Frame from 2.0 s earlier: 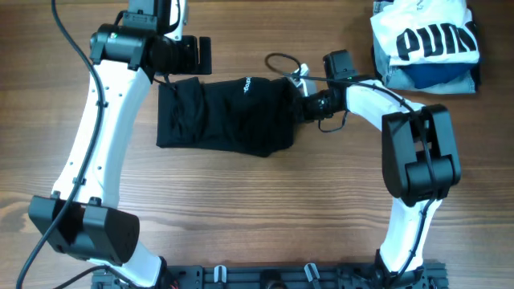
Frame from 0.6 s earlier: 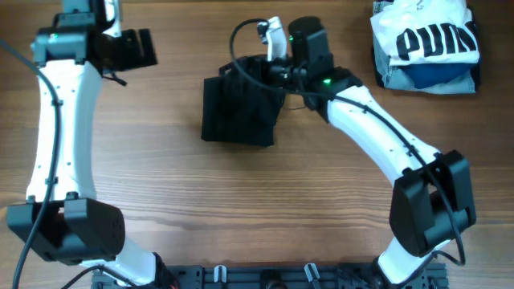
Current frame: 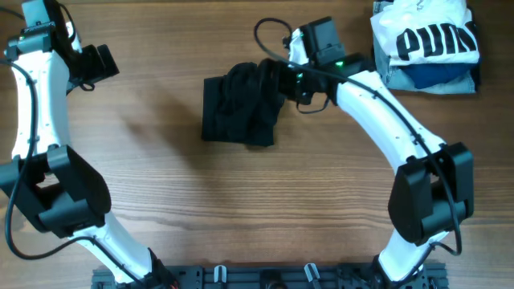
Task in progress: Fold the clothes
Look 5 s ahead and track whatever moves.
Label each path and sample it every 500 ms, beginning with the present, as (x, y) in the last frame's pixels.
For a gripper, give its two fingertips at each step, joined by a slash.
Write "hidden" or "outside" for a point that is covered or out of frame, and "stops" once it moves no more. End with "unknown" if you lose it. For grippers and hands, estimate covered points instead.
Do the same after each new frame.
black garment: (243, 104) (243, 104) (243, 104) (240, 106) (235, 110) (234, 111) (234, 112) (234, 112) (234, 112) (234, 112) (268, 100)
robot's left gripper: (74, 85)/(113, 70) (75, 86)/(113, 70) (75, 86)/(114, 71) (76, 87)/(114, 71) (77, 85)/(115, 69) (82, 88)/(119, 72) (80, 83)/(117, 68) (77, 82)/(113, 66) (49, 85)/(84, 65) (63, 89)/(96, 69) (64, 91)/(97, 70)
robot's right gripper: (249, 84)/(278, 92) (225, 99)/(225, 99) (252, 83)/(276, 86) (215, 95)/(215, 95) (208, 79)/(245, 69) (231, 133)/(231, 133) (203, 97)/(218, 91) (187, 114)/(200, 109) (209, 78)/(211, 76) (254, 114)/(254, 114) (300, 99)/(301, 99)

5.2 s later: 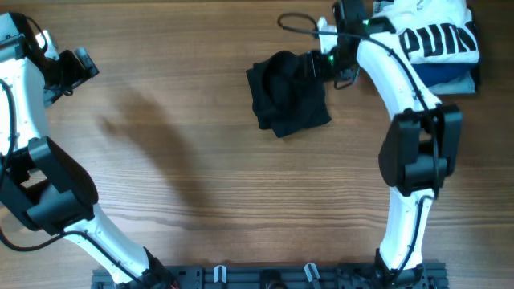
black garment: (290, 92) (290, 92) (292, 92) (361, 39) (399, 30) (436, 21) (446, 19) (437, 21) (427, 25) (422, 29) (422, 30)
robot's left gripper: (64, 91)/(97, 70) (63, 88)/(96, 68) (63, 89)/(96, 69) (63, 89)/(96, 69) (63, 88)/(96, 68) (60, 82)/(92, 61) stops
robot's right gripper: (300, 77)/(322, 75) (248, 94)/(282, 81) (268, 100)/(278, 95) (350, 19)/(353, 19) outside outside (346, 23)/(383, 9) outside (410, 16)/(444, 25) outside (457, 49)/outside

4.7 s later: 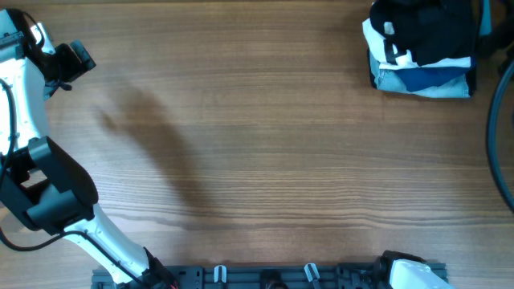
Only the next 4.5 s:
robot's left gripper: (60, 82)/(92, 61) (60, 82)/(93, 61) (60, 82)/(93, 61) (60, 82)/(93, 61) (58, 81)/(91, 60) (38, 45)/(92, 31) (119, 143)/(163, 143) (125, 154)/(166, 152) stops
robot's right gripper: outside (401, 113)/(458, 107) (379, 146)/(422, 149) stops

